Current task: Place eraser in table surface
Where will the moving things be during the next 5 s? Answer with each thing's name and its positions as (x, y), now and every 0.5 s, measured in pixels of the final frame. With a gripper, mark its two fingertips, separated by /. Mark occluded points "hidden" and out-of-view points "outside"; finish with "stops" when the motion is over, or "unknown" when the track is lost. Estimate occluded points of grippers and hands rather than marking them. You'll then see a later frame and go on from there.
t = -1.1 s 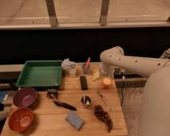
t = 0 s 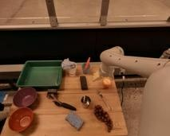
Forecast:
black rectangular eraser: (84, 83) (84, 83) (84, 83) (84, 83) (84, 83) (84, 83) (84, 83) (84, 83) (85, 81) (87, 79) (86, 82)
robot's right gripper: (94, 81)/(110, 79) (94, 81)/(110, 79) (91, 81)/(107, 78) (82, 80)/(96, 76) (80, 80)/(94, 76) (77, 84)/(91, 79) (76, 85)/(88, 81) (80, 85)/(84, 83) (85, 80)/(85, 80) (87, 77)/(88, 77) (85, 81)/(86, 81)

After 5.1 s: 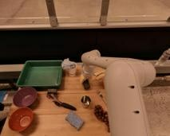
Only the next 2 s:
robot's right gripper: (85, 82)/(86, 82) (81, 83)/(87, 82) (77, 85)/(90, 81) (78, 82)/(91, 79) (78, 80)/(92, 75)

